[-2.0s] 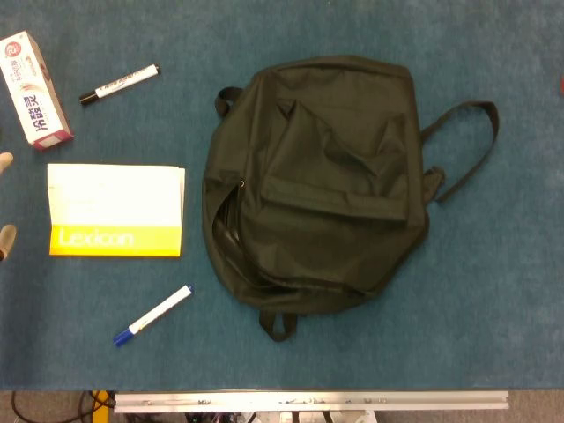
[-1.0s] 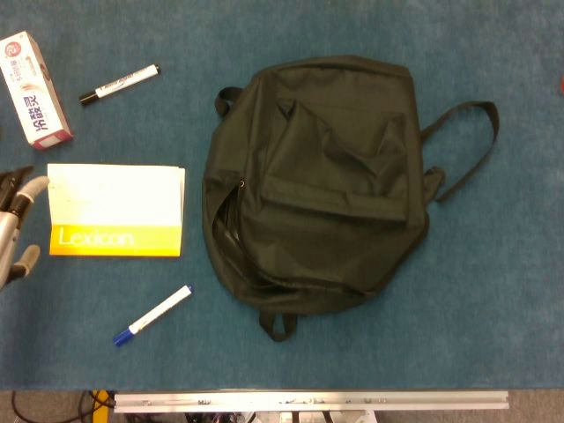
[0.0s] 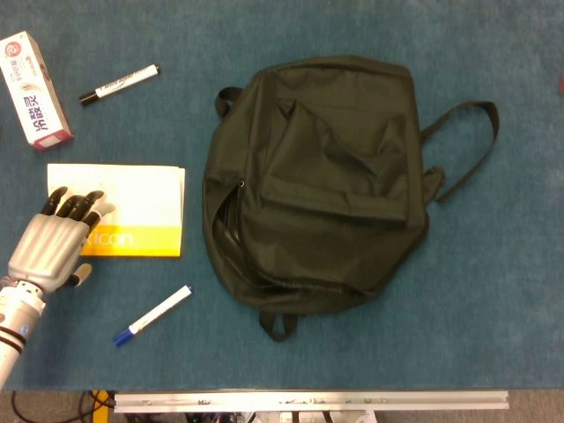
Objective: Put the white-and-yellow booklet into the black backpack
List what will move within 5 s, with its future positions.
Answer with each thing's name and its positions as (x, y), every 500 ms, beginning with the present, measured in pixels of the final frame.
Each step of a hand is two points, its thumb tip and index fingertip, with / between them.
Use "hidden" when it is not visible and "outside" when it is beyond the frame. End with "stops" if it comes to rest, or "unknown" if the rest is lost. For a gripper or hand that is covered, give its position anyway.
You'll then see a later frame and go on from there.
white-and-yellow booklet: (116, 210) (118, 210) (120, 210) (124, 198) (129, 176) (131, 160) (131, 154) (127, 157) (119, 166) (111, 166) (102, 171)
left robot hand: (88, 266)/(112, 207) (95, 261)/(120, 204) (98, 256)/(123, 199) (102, 243)/(123, 194) (108, 220)/(124, 189) (111, 200)/(122, 185) (108, 188)/(117, 179) (100, 180)/(109, 171) (85, 179)/(94, 171) (69, 177)/(78, 169) (57, 180)/(66, 172)

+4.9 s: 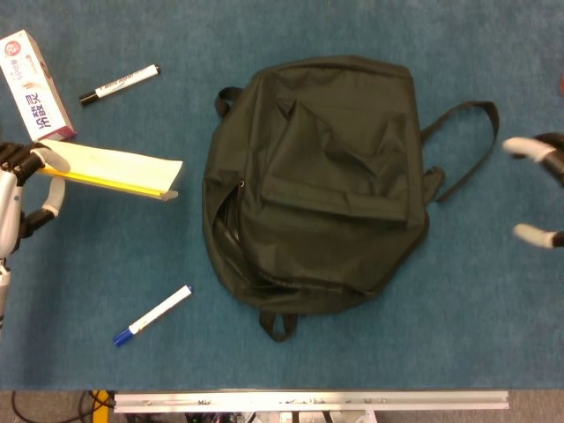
white-and-yellow booklet: (104, 169) (97, 174) (90, 177) (92, 179) (92, 176) (112, 180) (177, 195) (251, 215) (281, 210) (276, 191) (263, 162)
black backpack: (316, 186) (316, 186) (316, 186) (316, 186) (316, 186) (316, 186) (316, 185) (314, 182) (300, 176) (284, 169) (268, 160)
left robot hand: (59, 178)/(68, 169) (51, 187)/(60, 179) (44, 193)/(55, 185) (45, 193)/(55, 185) (44, 190)/(54, 182) (60, 190)/(69, 182) (116, 193)/(126, 186) (193, 202)/(203, 195) (232, 191)/(243, 183) (228, 174)/(239, 167) (214, 158)/(223, 151)
right robot hand: (516, 229)/(505, 145) (392, 279)/(353, 205) (335, 295)/(288, 231) (311, 280)/(275, 223) (302, 223)/(283, 205) (302, 167)/(292, 169) (306, 124)/(295, 115) (290, 107)/(282, 91) (268, 96)/(260, 78) (260, 85)/(251, 67) (260, 73)/(251, 54)

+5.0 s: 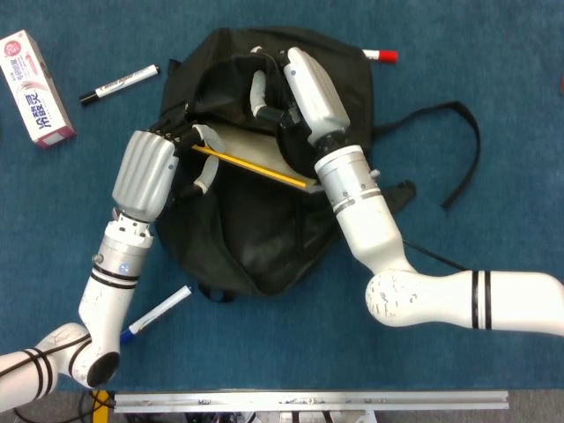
white-and-yellow booklet: (263, 159) (271, 167) (310, 204) (304, 198) (275, 169) (261, 183) (257, 187) (244, 181) stops
left robot hand: (213, 157)/(222, 150) (226, 167)/(234, 161) (270, 195)/(281, 189) (276, 197)/(279, 199) (237, 174)/(256, 133) (217, 167)/(230, 100) (168, 166)/(172, 87) (95, 173)/(85, 92) (66, 178)/(52, 99) (23, 186)/(18, 115) (7, 207)/(3, 139)
right robot hand: (260, 72)/(251, 53) (256, 72)/(248, 52) (255, 68)/(247, 48) (251, 69)/(245, 49) (259, 63)/(252, 43) (259, 63)/(253, 42) (256, 82)/(248, 62) (233, 190)/(212, 109) (316, 161)/(305, 55) (523, 129)/(516, 93) outside

